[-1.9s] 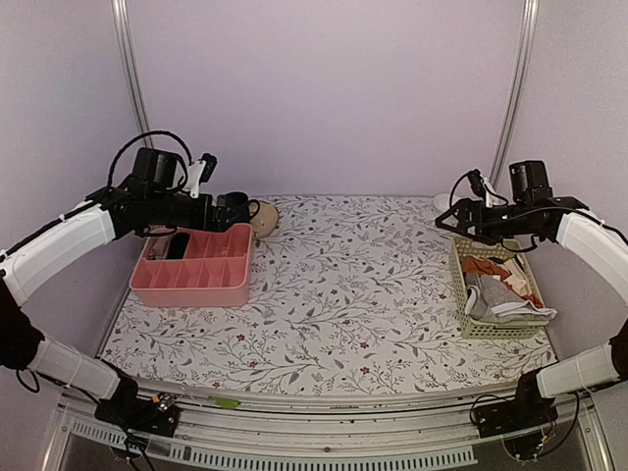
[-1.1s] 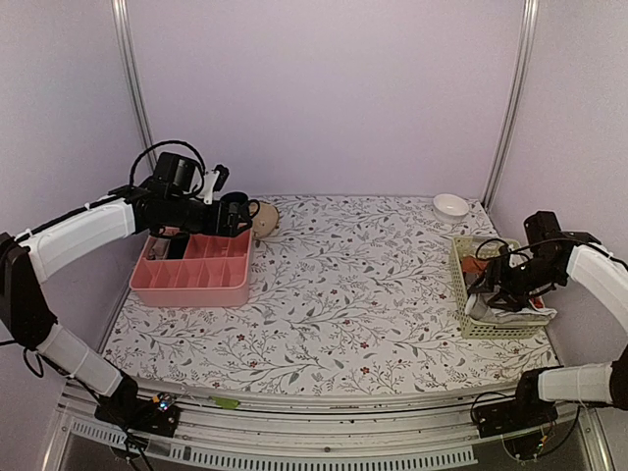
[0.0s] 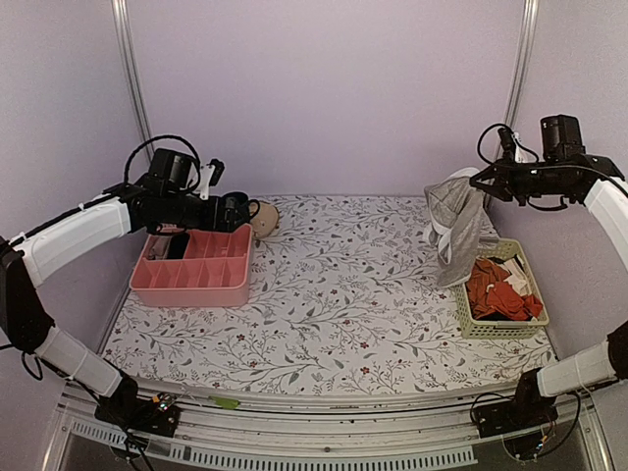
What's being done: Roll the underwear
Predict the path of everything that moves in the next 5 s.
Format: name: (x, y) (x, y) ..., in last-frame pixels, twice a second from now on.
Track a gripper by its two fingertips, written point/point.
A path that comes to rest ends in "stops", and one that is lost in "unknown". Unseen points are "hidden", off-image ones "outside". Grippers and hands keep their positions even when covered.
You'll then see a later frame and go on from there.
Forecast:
grey boxer briefs: (455, 224) (370, 214) (308, 337) (309, 330) (313, 312) (317, 301) (317, 301) (317, 301) (317, 301) (341, 321) (344, 324)
robot's left gripper: (217, 217)/(247, 218) (218, 209)/(249, 210) (219, 216)/(249, 219) (231, 239)/(256, 245) (248, 248)/(264, 256) (282, 290)/(290, 299) (317, 341)/(320, 347) (395, 326)/(397, 333) (306, 326)/(313, 337) (395, 362)/(397, 371) (315, 263)/(324, 271)
robot's right gripper: (470, 182)/(471, 182) (390, 167)/(390, 167) (417, 256)/(433, 272) (333, 287)/(348, 288) (348, 313)/(348, 313) (332, 227)/(346, 229) (379, 268)/(391, 272) (405, 268)/(415, 273) (405, 277)/(414, 282) (407, 276)/(417, 281) (401, 297)/(410, 302)

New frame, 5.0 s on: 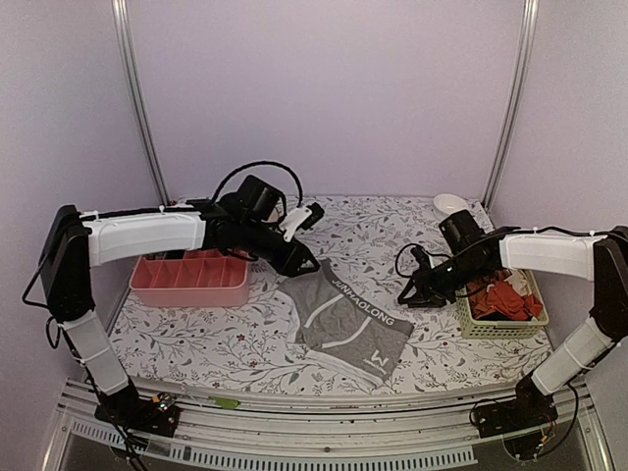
grey boxer briefs: (344, 324) (344, 324) (342, 322) (329, 314) (326, 312) (323, 312) (325, 308) (337, 241) (353, 256) (352, 279) (352, 283)
robot's left gripper: (310, 262)/(320, 270) (313, 268)/(326, 280) (324, 260)/(331, 268) (288, 262)/(288, 262) (290, 270)/(290, 270) (290, 270)/(290, 271) (292, 263)/(292, 263) (290, 186)/(290, 186) (290, 215)/(290, 215) (280, 209)/(300, 214) (272, 226)/(296, 234)
robot's right gripper: (399, 301)/(408, 305) (392, 329)/(399, 330) (404, 331)/(413, 334) (404, 327)/(415, 331) (389, 301)/(396, 304) (368, 298)/(375, 300) (377, 297)/(378, 297) (416, 214)/(417, 214) (432, 215)/(433, 215) (418, 264)/(430, 265) (397, 267)/(404, 268)

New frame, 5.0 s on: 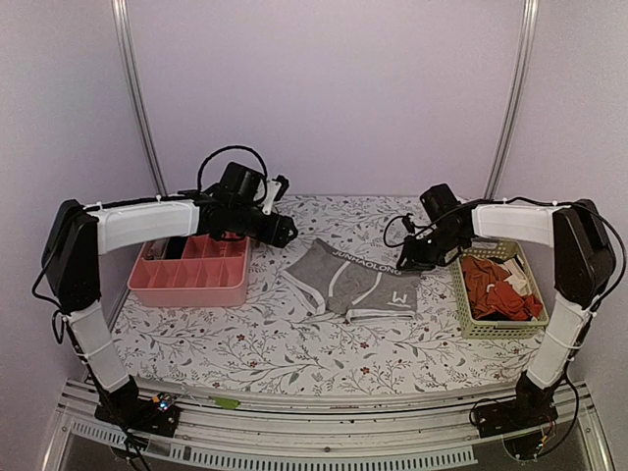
grey boxer briefs: (352, 283) (349, 283) (348, 323) (348, 324) (336, 323) stops
robot's left gripper: (272, 226)/(296, 234) (271, 239)/(294, 248) (279, 255)/(298, 265) (314, 313)/(321, 319) (297, 300)/(302, 305) (295, 282)/(306, 291) (295, 294)/(306, 303) (294, 293)/(306, 303) (294, 291)/(306, 301) (294, 290)/(306, 300) (291, 298)/(303, 308)
robot's right gripper: (397, 267)/(404, 268) (382, 317)/(385, 316) (357, 328)/(361, 328) (365, 346)/(369, 345) (326, 354)/(332, 353) (347, 329)/(352, 329) (364, 342)/(373, 341) (360, 333)/(369, 333) (362, 336)/(374, 336) (367, 336)/(367, 336) (380, 335)/(380, 335)

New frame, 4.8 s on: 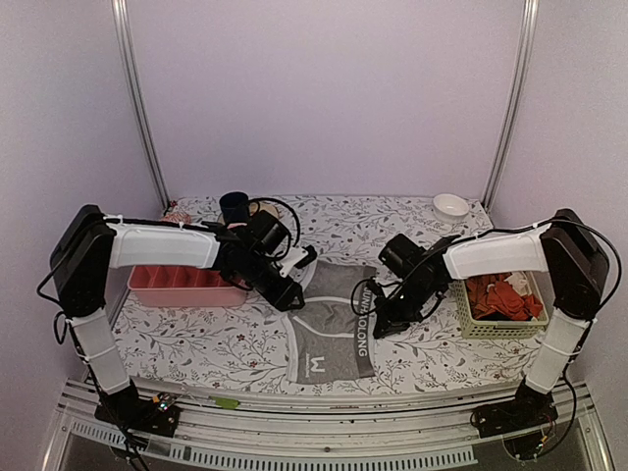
robot's left gripper: (291, 296)/(303, 306) (296, 316)/(305, 326) (291, 330)/(299, 340) (292, 315)/(302, 327) (303, 276)/(314, 284) (313, 260)/(323, 266) (315, 253)/(328, 260) (306, 247)/(314, 252) (310, 252)/(317, 257) (312, 261)/(317, 264) (313, 257)/(321, 262)
robot's right gripper: (376, 335)/(376, 335) (368, 337)/(370, 337) (363, 370)/(363, 370) (369, 366)/(373, 365) (359, 287)/(364, 288) (368, 271)/(371, 272) (365, 263)/(372, 265) (364, 246)/(375, 244) (369, 259)/(377, 255) (369, 262)/(375, 259) (370, 263)/(373, 262)

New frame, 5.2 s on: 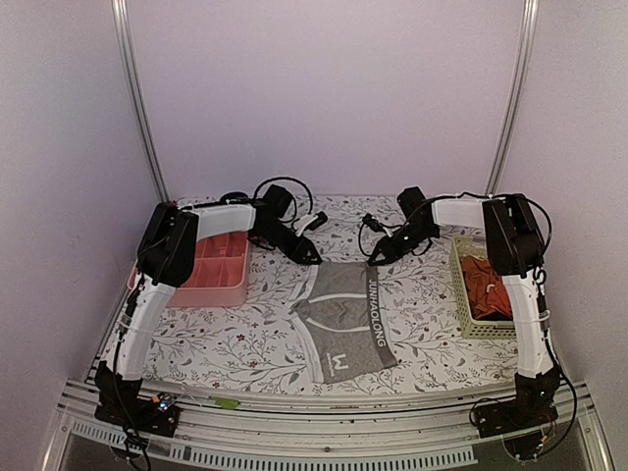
grey boxer briefs: (343, 321) (343, 321) (343, 321) (343, 311) (341, 218) (340, 207) (308, 312) (321, 297) (328, 275) (329, 286) (330, 292)
robot's left gripper: (315, 259)/(320, 263) (318, 263)/(318, 264) (318, 262)/(318, 262) (316, 258)/(316, 258) (309, 167)/(309, 167) (286, 173)/(286, 173) (290, 203)/(290, 203) (307, 223)/(307, 223) (302, 212)/(302, 212) (299, 249)/(299, 249) (294, 281)/(294, 281)
robot's right gripper: (370, 263)/(372, 262) (372, 259)/(377, 257) (369, 262)/(373, 261) (374, 254)/(374, 254) (387, 170)/(387, 170) (379, 157)/(379, 157) (356, 225)/(357, 225) (367, 243)/(367, 243) (363, 221)/(364, 220) (367, 252)/(367, 252) (366, 278)/(366, 278)

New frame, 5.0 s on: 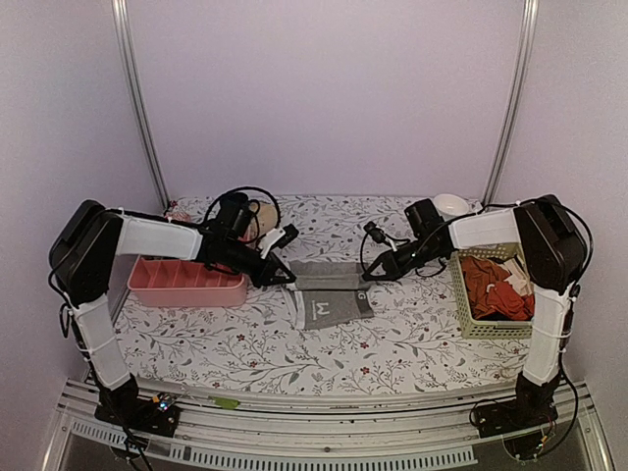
grey boxer briefs: (330, 292) (331, 293) (331, 294) (331, 295) (332, 295) (332, 296) (336, 303) (346, 320) (348, 325) stops
robot's left gripper: (294, 279)/(294, 279) (298, 296)/(298, 296) (301, 303)/(301, 303) (302, 313)/(302, 313) (295, 317)/(297, 325) (306, 305)/(309, 312) (308, 321)/(310, 327) (314, 342)/(315, 353) (324, 271)/(330, 279) (301, 309)/(305, 315) (295, 300)/(302, 308)
robot's right gripper: (365, 277)/(366, 276) (365, 284)/(365, 283) (368, 294)/(368, 294) (368, 299)/(368, 299) (367, 306)/(371, 303) (356, 295)/(360, 293) (355, 323)/(359, 321) (372, 345)/(379, 344) (365, 286)/(372, 287) (371, 310)/(378, 311) (368, 288)/(376, 289)

